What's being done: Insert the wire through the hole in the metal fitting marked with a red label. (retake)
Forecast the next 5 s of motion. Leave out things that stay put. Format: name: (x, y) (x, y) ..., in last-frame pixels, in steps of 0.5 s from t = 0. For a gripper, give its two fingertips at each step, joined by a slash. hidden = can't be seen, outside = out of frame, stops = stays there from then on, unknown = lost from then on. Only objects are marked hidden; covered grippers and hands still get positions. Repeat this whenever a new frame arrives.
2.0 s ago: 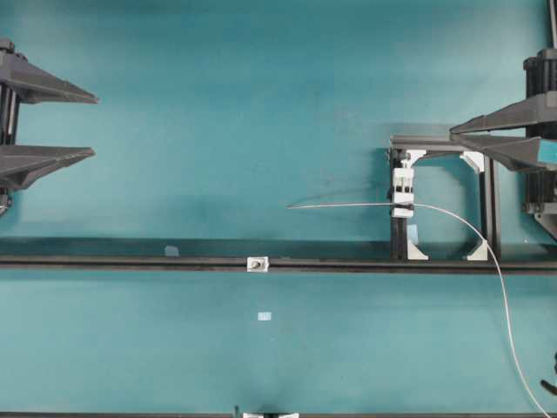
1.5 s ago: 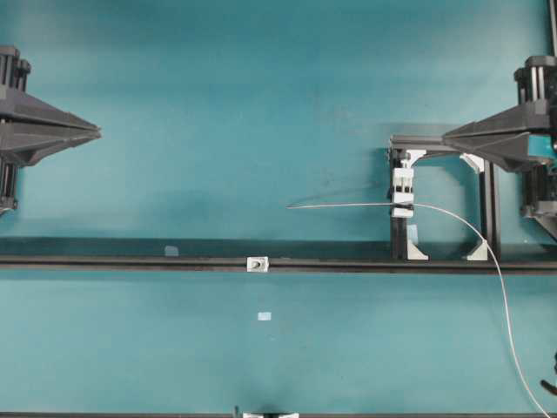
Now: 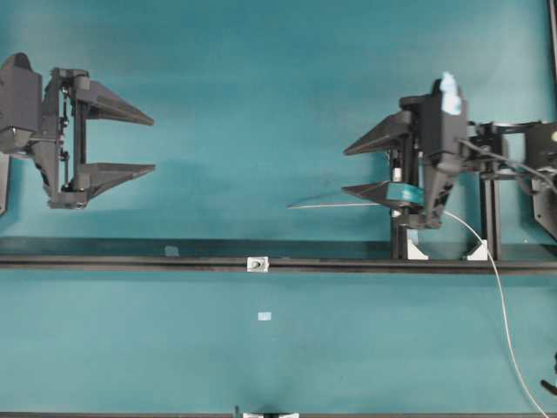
thin white wire: (478, 233) (478, 233) (478, 233) (478, 233) (478, 233) (477, 233) (476, 233) (476, 233) (462, 238) (439, 245) (436, 246)
robot's left gripper: (153, 128)/(154, 169) (159, 126)/(161, 165) (176, 132)/(179, 170) (178, 132)/(180, 170) (177, 132)/(180, 170) (178, 132)/(180, 169) (178, 132)/(180, 169) (178, 132)/(180, 169) (178, 128)/(181, 166) (180, 121)/(183, 160) (189, 142)/(190, 181)
robot's right gripper: (351, 195)/(354, 152) (340, 207)/(344, 167) (331, 215)/(334, 175) (321, 219)/(325, 180) (322, 220)/(325, 182) (321, 218)/(324, 184) (322, 199)/(322, 197) (322, 199)/(322, 197) (331, 190)/(331, 188) (346, 173)/(346, 171) (347, 171)/(347, 169)

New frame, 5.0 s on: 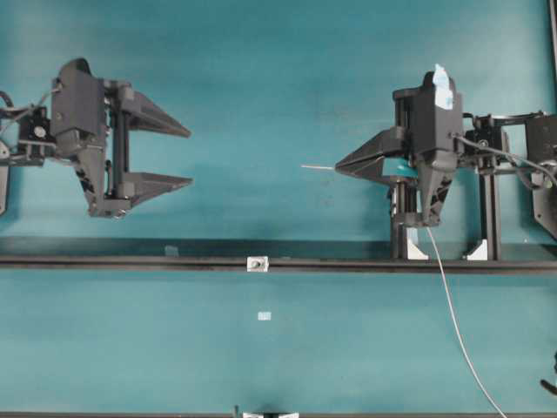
thin white wire: (436, 246) (442, 265) (441, 282) (435, 299) (425, 301) (422, 299) (421, 299) (418, 304) (412, 307) (406, 308) (399, 313)
robot's left gripper: (189, 142)/(190, 181) (210, 177)/(208, 215) (219, 199)/(214, 236) (234, 219)/(229, 256) (236, 223)/(231, 260) (236, 223)/(231, 260) (236, 226)/(230, 263) (235, 230)/(229, 267) stops
robot's right gripper: (347, 171)/(347, 169) (345, 217)/(345, 215) (345, 255)/(345, 254) (339, 277)/(339, 275) (332, 274)/(332, 273) (330, 270)/(330, 269) (329, 270)/(329, 269) (322, 274)/(322, 272) (319, 274)/(319, 273) (313, 272)/(313, 270) (306, 274)/(306, 273)

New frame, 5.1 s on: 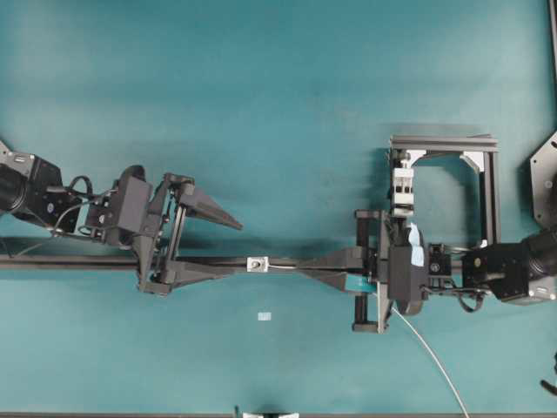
thin white wire: (399, 313) (392, 311) (386, 312) (384, 312) (382, 312) (380, 313) (379, 313) (374, 314) (353, 312) (330, 302) (321, 296)
robot's left gripper: (239, 231)/(233, 269) (241, 235)/(233, 272) (241, 236)/(233, 273) (240, 236)/(233, 273) (242, 239)/(236, 273) (243, 257)/(242, 258) (242, 259)/(242, 259) (242, 259)/(242, 259) (222, 254)/(222, 254) (151, 242)/(151, 242) (132, 238)/(132, 238)
robot's right gripper: (306, 274)/(306, 272) (297, 267)/(297, 265) (285, 268)/(286, 266) (276, 270)/(277, 268) (276, 270)/(276, 269) (276, 270)/(276, 268) (276, 271)/(276, 269) (277, 274)/(277, 268) (286, 292)/(288, 246) stops

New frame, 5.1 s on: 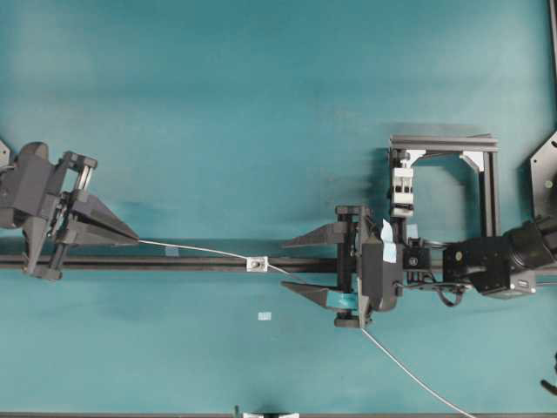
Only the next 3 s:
robot's left gripper: (133, 239)/(133, 239) (144, 237)/(142, 248) (149, 215)/(136, 270) (156, 202)/(146, 257) (153, 181)/(147, 236) (156, 171)/(149, 228) (156, 171)/(149, 228)
robot's right gripper: (289, 292)/(291, 248) (289, 292)/(291, 248) (289, 293)/(290, 248) (300, 288)/(301, 242) (314, 265)/(316, 218) (320, 245)/(324, 198) (322, 243)/(326, 196)

